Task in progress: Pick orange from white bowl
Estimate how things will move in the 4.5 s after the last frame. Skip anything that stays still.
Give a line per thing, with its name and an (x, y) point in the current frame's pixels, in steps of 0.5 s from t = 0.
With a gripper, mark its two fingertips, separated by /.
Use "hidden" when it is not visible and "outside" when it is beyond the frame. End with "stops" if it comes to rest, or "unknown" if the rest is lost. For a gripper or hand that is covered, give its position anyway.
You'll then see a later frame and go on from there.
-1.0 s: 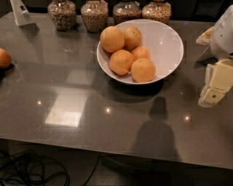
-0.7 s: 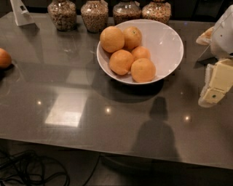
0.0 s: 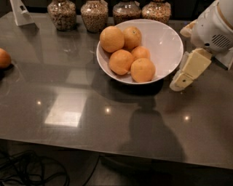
robot gripper: (174, 88)/(182, 33) (160, 79)/(176, 31) (155, 76)/(174, 31) (144, 72)/(170, 35) (135, 65)/(163, 38) (134, 69)/(160, 45) (132, 74)/(157, 52) (131, 77)/(154, 58) (131, 77)/(153, 60) (133, 77)/(152, 62)

